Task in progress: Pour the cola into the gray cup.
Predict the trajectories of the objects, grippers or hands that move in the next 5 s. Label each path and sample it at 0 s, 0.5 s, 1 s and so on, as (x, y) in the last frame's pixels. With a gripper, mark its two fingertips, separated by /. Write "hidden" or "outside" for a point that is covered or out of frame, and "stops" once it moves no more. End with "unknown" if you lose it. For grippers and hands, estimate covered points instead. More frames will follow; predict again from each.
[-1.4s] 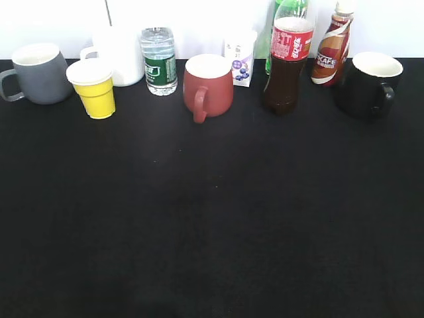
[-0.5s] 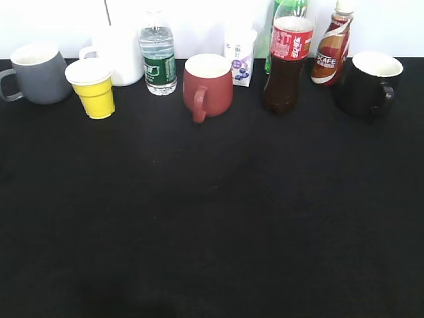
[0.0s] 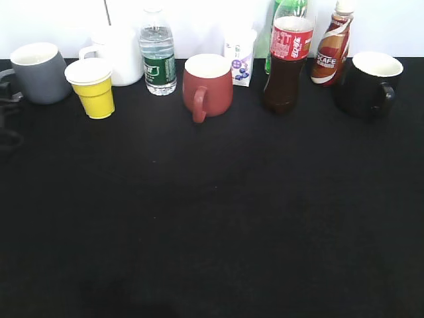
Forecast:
gray cup: (39, 74) (38, 78) (37, 81) (36, 85) (36, 85) (36, 85) (36, 85) (39, 87) (58, 101) (79, 131) (83, 143)
cola bottle with red label: (288, 54) (288, 54) (288, 54) (288, 54) (289, 54) (290, 53) (289, 53) (282, 48) (228, 23) (182, 42) (172, 56)
robot's left gripper: outside/(4, 89) (2, 76)/(5, 75) outside outside outside outside outside outside (12, 73)/(15, 74) (54, 95)/(56, 97) (52, 107)/(55, 109)
robot's right gripper: outside outside outside outside (280, 65)/(320, 62) (266, 65)/(295, 67) (263, 69)/(294, 69) (270, 69)/(293, 68) (222, 12)/outside (196, 59)/(205, 29) (203, 46)/(208, 16)

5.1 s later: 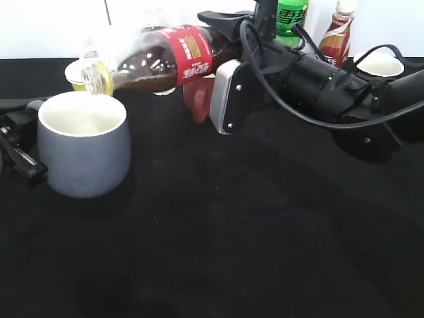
gray cup: (83, 144) (84, 146) (85, 149) (86, 149) (83, 140) (75, 121) (5, 82) (35, 80) (39, 79) stops
cola bottle with red label: (172, 58) (172, 58) (172, 58) (171, 54) (187, 40) (231, 17) (314, 56) (317, 47) (321, 46) (304, 53) (290, 54)
robot's left gripper: (52, 107)/(54, 109) (55, 109)/(58, 111) (56, 110)/(58, 112) (56, 111)/(59, 112) (55, 105)/(58, 107) (41, 90)/(44, 91) outside outside outside/(6, 91) outside/(1, 86) outside
robot's right gripper: (204, 46)/(207, 16) (205, 40)/(207, 11) (205, 37)/(207, 8) (205, 35)/(207, 6) (201, 47)/(207, 17) (198, 24)/(220, 12) (273, 84)/(298, 78) (277, 74)/(302, 68) (282, 74)/(308, 68) (275, 70)/(297, 69) (267, 66)/(294, 64)

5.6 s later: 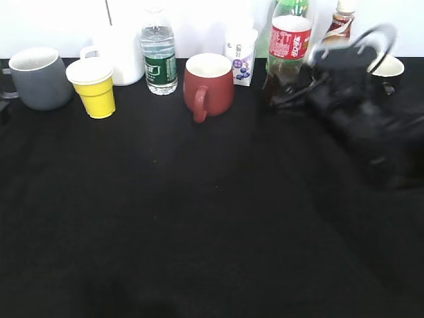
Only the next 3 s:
robot's right gripper: (281, 79)/(317, 74) (367, 190)/(411, 178) outside stops

